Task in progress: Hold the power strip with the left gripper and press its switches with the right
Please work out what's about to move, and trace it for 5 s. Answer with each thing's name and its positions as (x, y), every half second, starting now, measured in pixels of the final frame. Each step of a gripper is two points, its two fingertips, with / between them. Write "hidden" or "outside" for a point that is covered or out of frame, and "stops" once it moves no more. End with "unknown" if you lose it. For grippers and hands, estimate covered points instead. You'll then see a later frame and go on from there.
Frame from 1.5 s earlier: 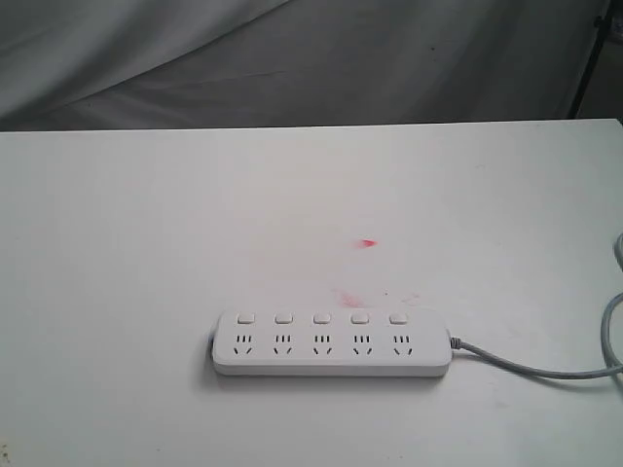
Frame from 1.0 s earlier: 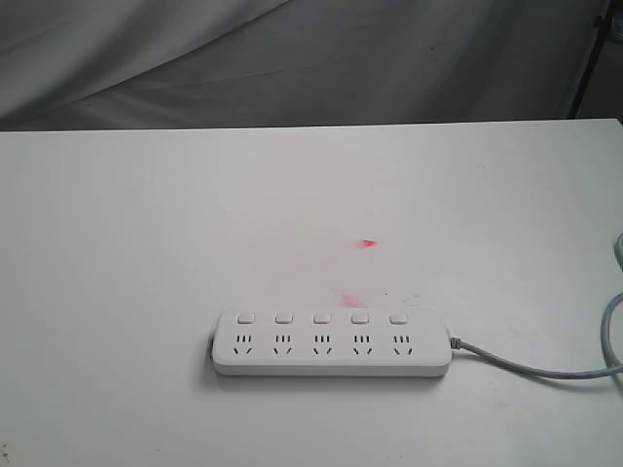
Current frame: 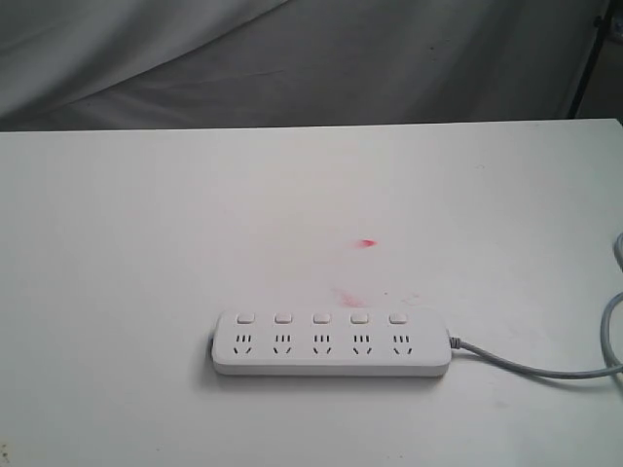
robot's left gripper: outside outside outside (48, 172)/(49, 173) (104, 265)/(104, 265) (104, 263)/(104, 263) (139, 316)/(139, 316) (182, 331)/(179, 340) (205, 281)/(176, 364) (211, 296)/(186, 370) (231, 313)/(211, 381)

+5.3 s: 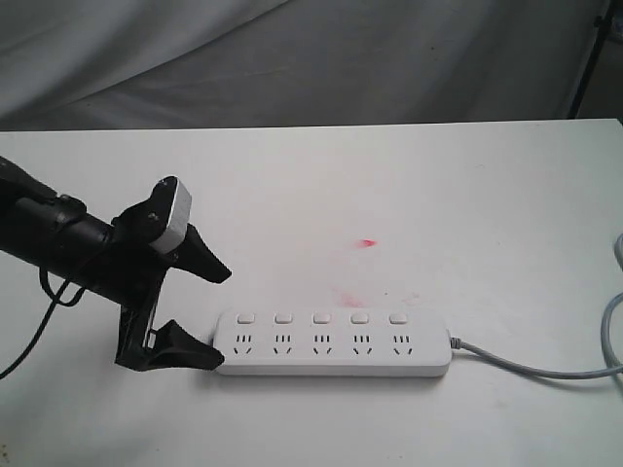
robot's left gripper: (250, 342)/(226, 423) (256, 357)/(238, 430) (266, 363)/(247, 437) (271, 367)/(251, 442) (270, 366)/(251, 442) (270, 366)/(251, 442) (270, 366)/(251, 442) (266, 370)/(255, 424) stops

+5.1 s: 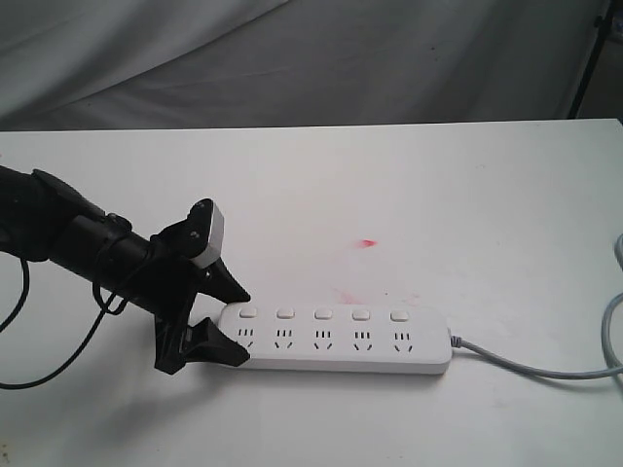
robot's right gripper: outside outside outside outside outside outside outside (442, 89)/(442, 89) (377, 169)/(388, 134) (340, 194)/(352, 154) (336, 192)/(363, 150)

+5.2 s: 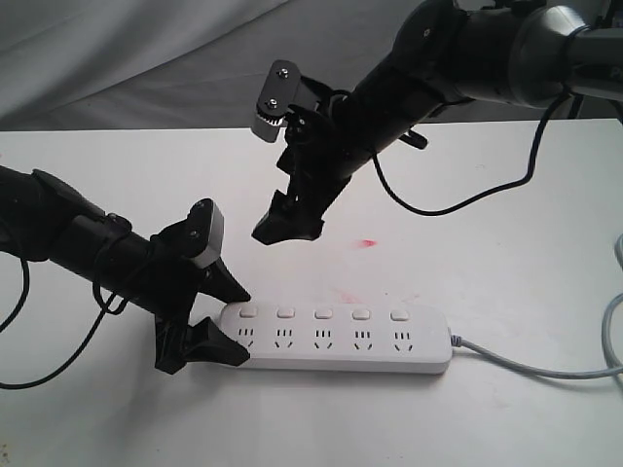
robot's right gripper: (342, 189)/(373, 140) (332, 205)/(353, 150) (323, 224)/(349, 168) (322, 245)/(348, 193) (320, 247)/(347, 196) (311, 250)/(337, 199) (309, 253)/(336, 200) (310, 247)/(337, 194) (316, 250)/(343, 197) (320, 256)/(345, 201) (320, 257)/(344, 201)

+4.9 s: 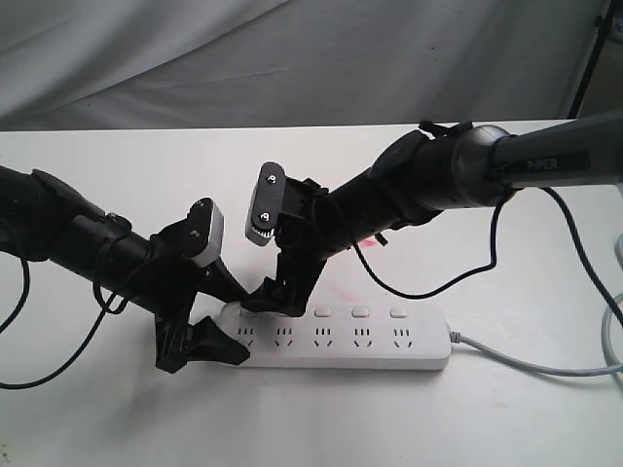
robot's right gripper: (321, 257)/(344, 201) (319, 260)/(342, 202) (313, 245)/(336, 185) (312, 236)/(337, 176) (335, 240)/(359, 182) (341, 241)/(364, 184) (343, 254)/(365, 197) (345, 256)/(366, 198) (348, 260)/(367, 202) (349, 260)/(369, 199) (348, 265)/(363, 203)

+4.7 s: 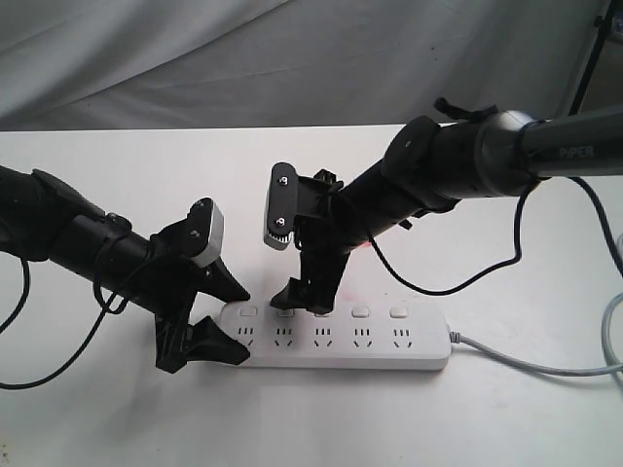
robot's right gripper: (347, 261)/(365, 199) (347, 263)/(362, 200) (340, 236)/(358, 170) (368, 237)/(386, 175) (370, 248)/(389, 189) (376, 258)/(393, 199) (378, 270)/(395, 212) (380, 269)/(398, 212) (390, 276)/(408, 218) (380, 255)/(401, 197) (398, 242)/(420, 186)

